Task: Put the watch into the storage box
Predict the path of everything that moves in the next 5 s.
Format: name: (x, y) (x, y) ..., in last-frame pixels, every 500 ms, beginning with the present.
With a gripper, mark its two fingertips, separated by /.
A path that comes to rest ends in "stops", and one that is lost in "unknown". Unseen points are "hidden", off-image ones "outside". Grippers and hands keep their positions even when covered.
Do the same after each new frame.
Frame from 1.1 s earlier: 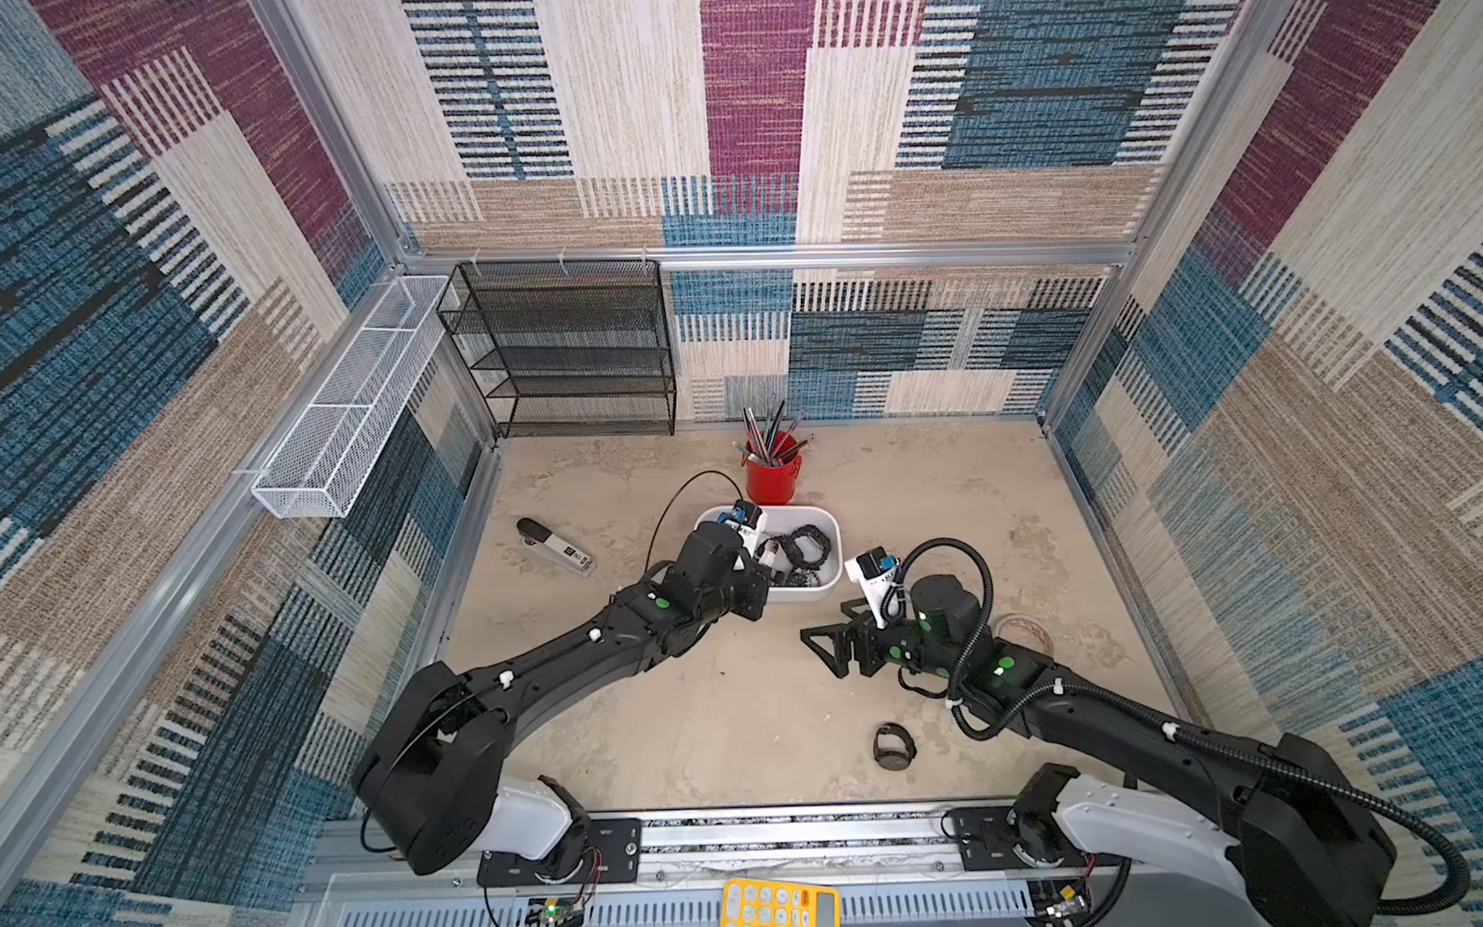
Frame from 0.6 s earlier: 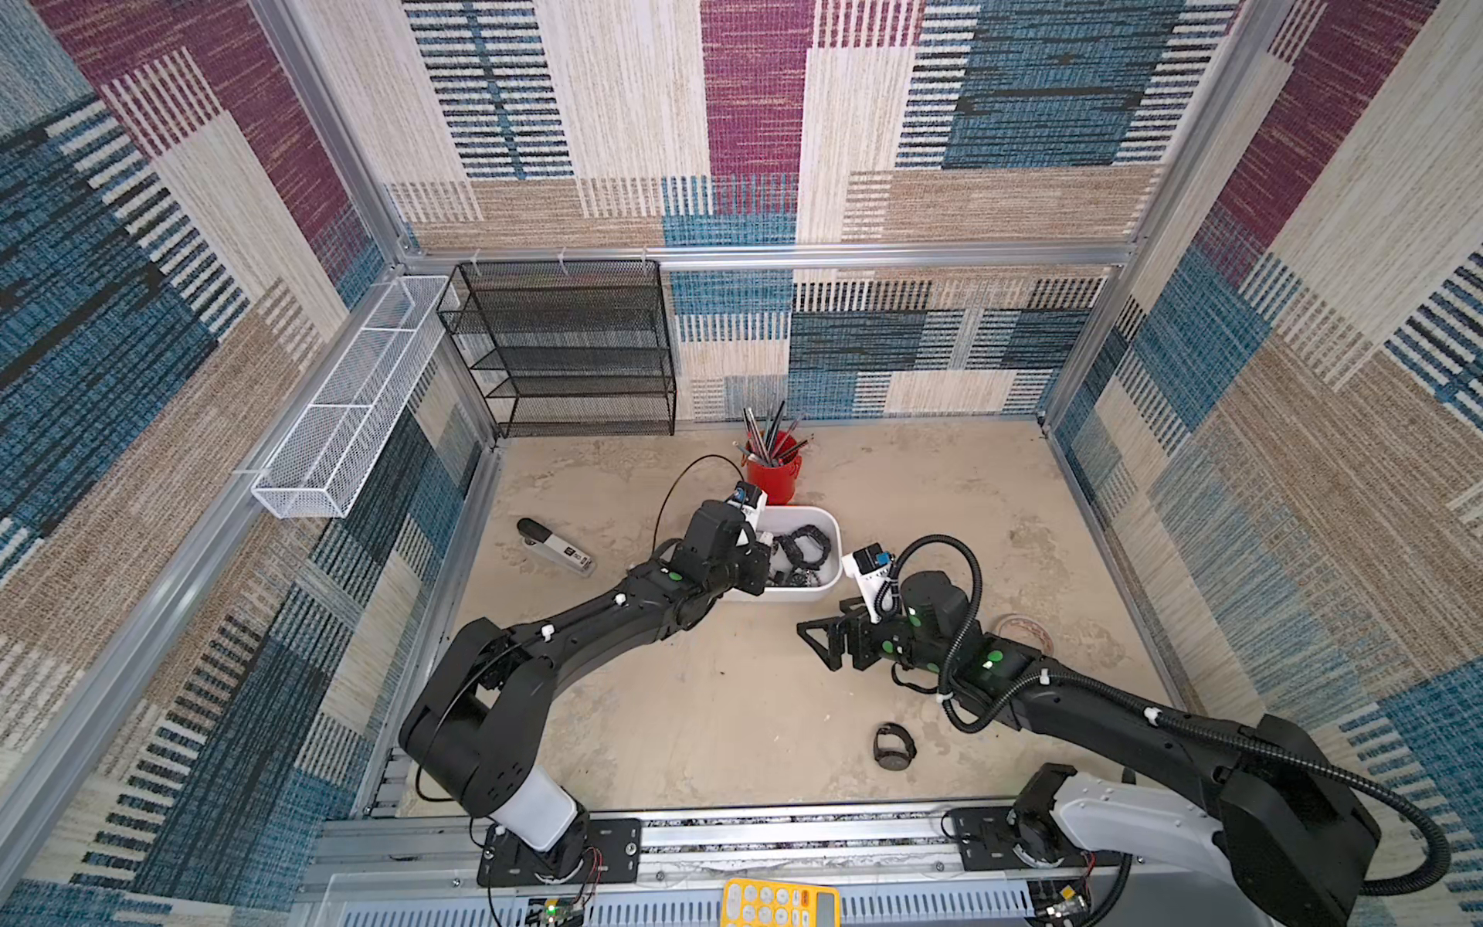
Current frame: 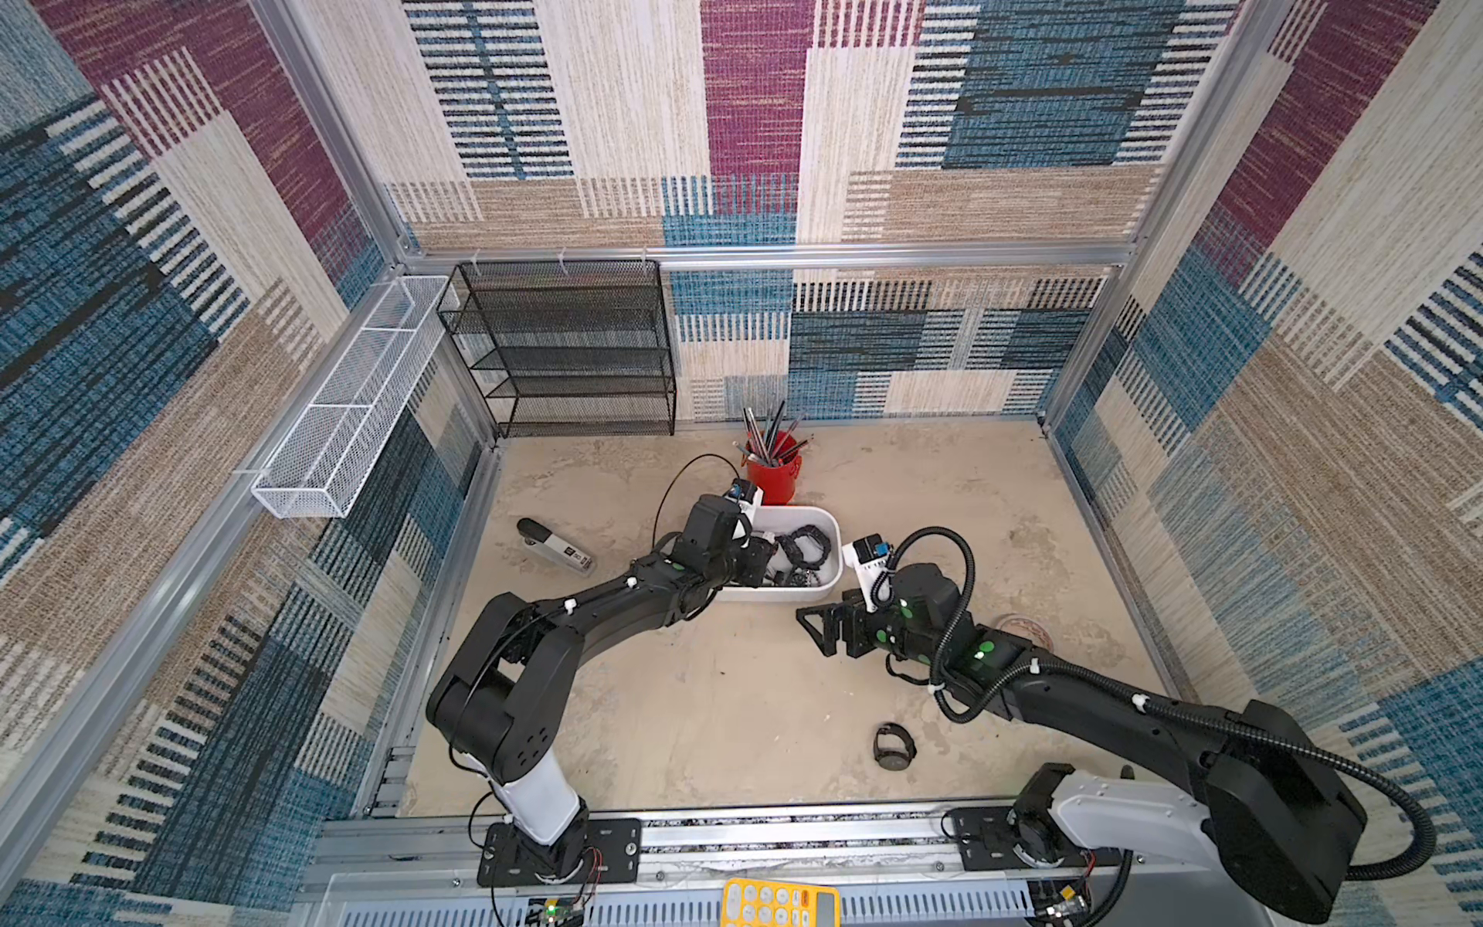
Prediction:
black watch: (894, 744) (894, 744) (894, 744) (894, 744) (894, 744) (894, 744) (886, 731) (871, 711) (856, 690) (842, 649) (835, 595)
robot's left gripper: (753, 545)/(774, 550) (739, 547)/(783, 558) (730, 571)/(776, 583) (718, 601)/(764, 617) (715, 619)/(759, 636) (719, 622)/(762, 640) (721, 619)/(763, 638) (720, 618)/(762, 637) stops
robot's right gripper: (797, 615)/(841, 597) (800, 605)/(845, 591) (803, 604)/(850, 594) (825, 639)/(870, 637) (852, 696)/(888, 697) (871, 726)/(892, 726) (874, 737)/(884, 738) (861, 718)/(862, 718) (843, 682)/(845, 682) (827, 641)/(829, 641) (826, 581)/(828, 581)

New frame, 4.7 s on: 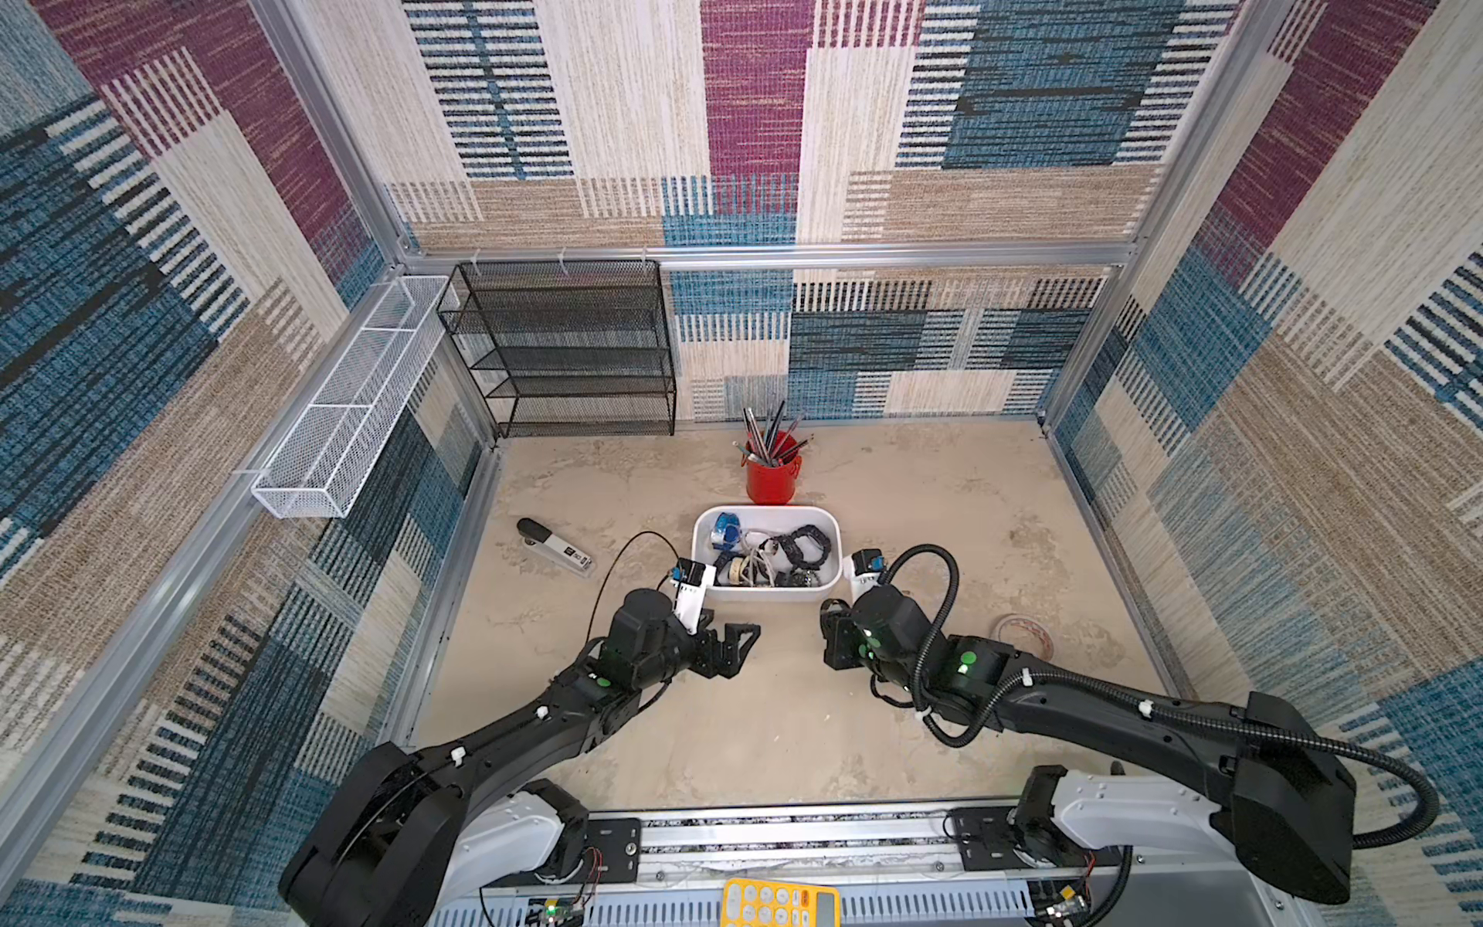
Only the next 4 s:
black watch: (837, 628) (834, 572) (810, 553) stops
robot's left gripper: (715, 614)/(759, 631) (715, 609)/(760, 624) (716, 603)/(761, 618) (715, 599)/(760, 613) (711, 600)/(757, 613) (641, 572)/(700, 578) (536, 601)/(601, 587) (536, 560)/(594, 550) (541, 563)/(600, 553)
robot's right gripper: (824, 617)/(826, 617) (822, 561)/(824, 560) (803, 547)/(805, 547) (789, 552)/(810, 548) (784, 547)/(833, 539) (870, 543)/(930, 537) (967, 552)/(1034, 564) (971, 540)/(1033, 549) (960, 536)/(1021, 540)

